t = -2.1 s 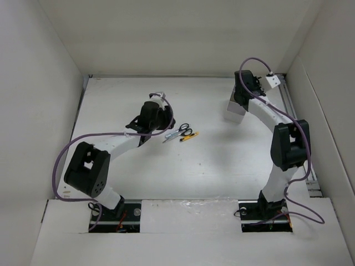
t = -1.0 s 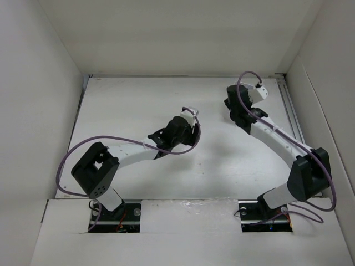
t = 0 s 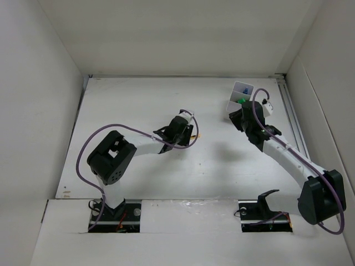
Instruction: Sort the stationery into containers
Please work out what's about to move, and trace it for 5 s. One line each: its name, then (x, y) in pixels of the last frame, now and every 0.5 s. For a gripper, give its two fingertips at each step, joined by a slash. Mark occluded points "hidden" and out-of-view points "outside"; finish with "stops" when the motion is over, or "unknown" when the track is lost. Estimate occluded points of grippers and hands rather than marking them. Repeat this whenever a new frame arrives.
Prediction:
yellow utility knife: (190, 137) (190, 137) (190, 136) (192, 133) (194, 132) (192, 139) (191, 142) (191, 142) (188, 145) (185, 147) hidden
robot's left gripper: (182, 136)/(189, 139) (184, 137)/(189, 139) (185, 138)/(190, 140) (189, 141)/(192, 142) (191, 134)/(193, 135) (192, 135)/(193, 136) (188, 133)/(192, 135) (186, 137)/(188, 138) (183, 144)/(185, 145) (178, 146)/(186, 146) (180, 151)/(189, 153)
robot's right gripper: (231, 114)/(233, 117) (229, 113)/(232, 116) (227, 111)/(231, 117) (222, 117)/(226, 123) (199, 123)/(206, 130) (193, 125)/(199, 130) (201, 126)/(201, 126) (203, 131)/(203, 131) (196, 141)/(196, 141) (186, 158)/(186, 158) (197, 150)/(197, 150)

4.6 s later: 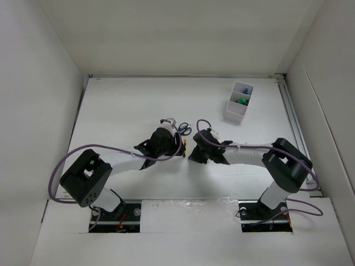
yellow utility knife: (185, 147) hidden hidden hidden hidden (195, 142) (198, 142) (202, 131) (229, 103) hidden hidden
robot's left gripper: (176, 147)/(185, 148) (181, 150)/(189, 152) (184, 147)/(188, 148) (185, 148)/(188, 149) (185, 152)/(187, 152) (193, 145)/(195, 146) (195, 147)/(198, 147) (191, 142)/(202, 145) (179, 129)/(195, 132) (173, 129)/(189, 133) (173, 132)/(189, 135)
robot's right gripper: (189, 157)/(189, 157) (201, 146)/(204, 148) (210, 133)/(216, 138) (206, 129)/(213, 134) (207, 129)/(213, 136) (198, 137)/(204, 142) (197, 137)/(199, 139) (200, 132)/(200, 132) (240, 94)/(240, 94) (251, 101)/(251, 101) (252, 105)/(252, 105)

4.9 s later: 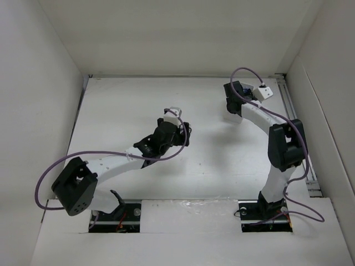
light blue utility knife: hidden hidden (174, 133) (174, 133) (174, 133) (178, 131) (181, 129) (181, 129) hidden hidden hidden
black-handled scissors: (179, 132) (179, 132) (179, 132) (179, 132) (179, 132) (182, 135) (185, 137) stops
robot's left gripper: (174, 130)/(189, 133) (172, 131)/(185, 133) (169, 132)/(171, 132) (170, 134)/(171, 134) (164, 137)/(166, 137) (167, 138)/(168, 138) (174, 141)/(175, 141) (168, 129)/(179, 130) (169, 133)/(177, 135) (170, 134)/(172, 135) (182, 128)/(184, 128)
robot's right gripper: (252, 103)/(252, 103) (247, 102)/(250, 106) (233, 107)/(233, 107) (224, 115)/(224, 115) (223, 116)/(223, 116) (223, 115)/(223, 115) (222, 116)/(222, 116) (221, 116)/(221, 116) (221, 115)/(221, 115) (216, 111)/(222, 117) (201, 114)/(208, 121)

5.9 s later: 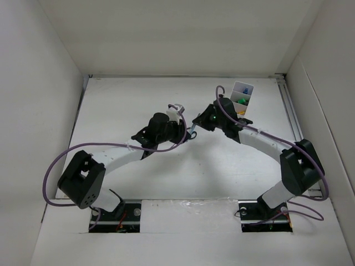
light blue utility knife: (194, 125) (202, 120) hidden hidden hidden hidden hidden hidden (243, 109) stops
robot's left gripper: (188, 134)/(191, 135) (182, 130)/(194, 135) (179, 130)/(192, 134) (177, 129)/(190, 133) (171, 130)/(185, 133) (170, 133)/(183, 135) (173, 137)/(183, 140) (177, 138)/(185, 140) (182, 139)/(184, 139) (182, 142)/(184, 142) (187, 141)/(189, 142)
robot's right gripper: (194, 121)/(194, 122) (207, 112)/(207, 112) (251, 93)/(251, 93) (254, 99)/(254, 99) (253, 101)/(253, 101) (248, 97)/(252, 103) (242, 96)/(246, 103) (222, 109)/(226, 114) (205, 118)/(211, 125) (196, 127)/(203, 133) (192, 128)/(200, 134)

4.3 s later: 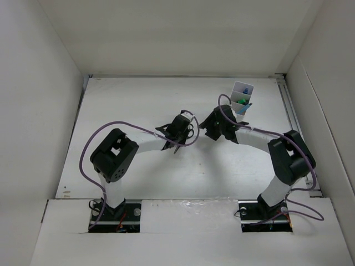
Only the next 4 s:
black-handled scissors: (184, 138) (186, 139) (189, 140) (199, 126) (212, 109) hidden hidden hidden hidden
robot's left gripper: (182, 140)/(184, 140) (185, 141)/(187, 142) (188, 140)/(190, 141) (184, 135)/(197, 140) (176, 126)/(194, 133) stops
robot's right gripper: (199, 126)/(205, 133) (194, 126)/(201, 133) (191, 128)/(197, 134) (193, 129)/(194, 130) (222, 100)/(223, 101) (257, 92)/(258, 93) (251, 92)/(251, 93) (246, 93)/(248, 96) (238, 86)/(247, 98)

